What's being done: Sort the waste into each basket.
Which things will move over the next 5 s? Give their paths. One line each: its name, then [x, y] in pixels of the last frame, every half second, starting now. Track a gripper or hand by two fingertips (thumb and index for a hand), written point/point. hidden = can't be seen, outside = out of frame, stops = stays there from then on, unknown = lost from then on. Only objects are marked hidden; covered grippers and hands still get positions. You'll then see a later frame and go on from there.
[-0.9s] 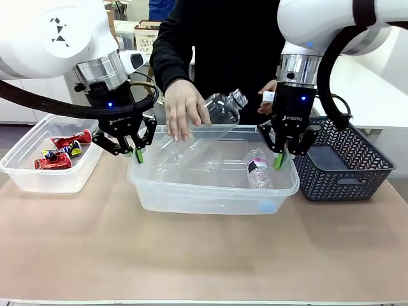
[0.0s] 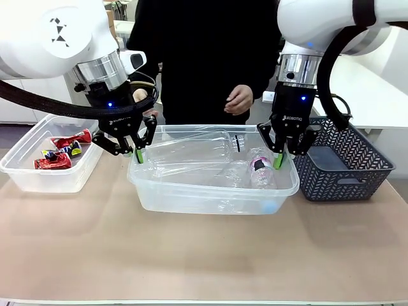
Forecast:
clear plastic bin: [213, 171] [213, 171] [205, 158] [192, 143] [192, 144] [193, 145] [195, 141] [194, 145] [193, 147] [193, 143] [189, 138]
large clear plastic bottle: [190, 153] [190, 153] [185, 142] [176, 128] [175, 130] [176, 130] [181, 127] [181, 131] [181, 133] [180, 129] [182, 126]
small bottle with pink label and blue cap: [263, 177] [263, 177] [251, 162] [234, 146] [233, 148] [233, 148] [236, 145] [235, 149] [235, 150] [233, 146] [230, 143]
crumpled clear plastic bottle: [232, 182] [232, 182] [222, 168] [207, 152] [206, 152] [207, 152] [211, 149] [210, 153] [210, 155] [208, 150] [205, 147]
hand on the left: [150, 106]/[157, 115] [148, 106]/[153, 121] [147, 109]/[162, 132] [143, 111]/[163, 138] outside outside [144, 111]/[165, 136] [151, 111]/[169, 138] [150, 112]/[169, 139] [149, 110]/[168, 136] [143, 105]/[144, 128]
hand on the right: [228, 99]/[226, 106] [245, 103]/[238, 124] [245, 112]/[236, 130] [236, 120]/[225, 134] [235, 119]/[223, 135] [235, 119]/[224, 135] [234, 107]/[229, 129] [236, 111]/[228, 134] [235, 112]/[228, 135] [233, 109]/[226, 132] [239, 109]/[238, 133]
robot's left gripper: [141, 161]/[138, 162] [141, 161]/[138, 162] [138, 150]/[135, 151] [131, 140]/[129, 140] [133, 138]/[131, 139] [138, 136]/[125, 140] [147, 113]/[127, 118] [149, 114]/[116, 123] [150, 112]/[116, 121] [150, 112]/[116, 121] [159, 110]/[125, 123]
robot's right gripper: [280, 168]/[278, 168] [280, 168]/[278, 168] [265, 147]/[263, 147] [243, 140]/[241, 139] [247, 140]/[245, 139] [255, 139]/[238, 137] [277, 123]/[252, 113] [278, 134]/[252, 120] stops

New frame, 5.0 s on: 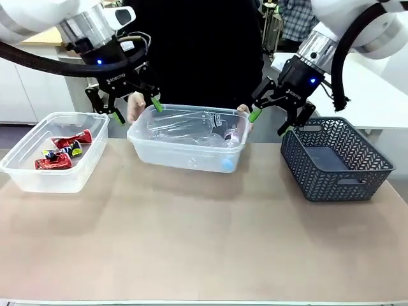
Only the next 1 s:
clear plastic bin: [189, 138] [149, 145] [131, 153]
large clear plastic bottle: [182, 126] [162, 137] [149, 144]
small bottle with pink label and blue cap: [230, 143] [158, 168] [131, 181]
crumpled clear plastic bottle: [205, 147] [146, 156] [122, 164]
hand on the left: [143, 105]/[144, 128] [143, 109]/[151, 121] outside
hand on the right: [239, 109]/[238, 133] [188, 143]/[184, 167] [196, 139]/[194, 151]
robot's left gripper: [159, 110]/[125, 123] [130, 65]/[107, 101] [64, 31]/[63, 83]
robot's right gripper: [278, 134]/[251, 119] [301, 123]/[284, 85] [338, 107]/[341, 58]

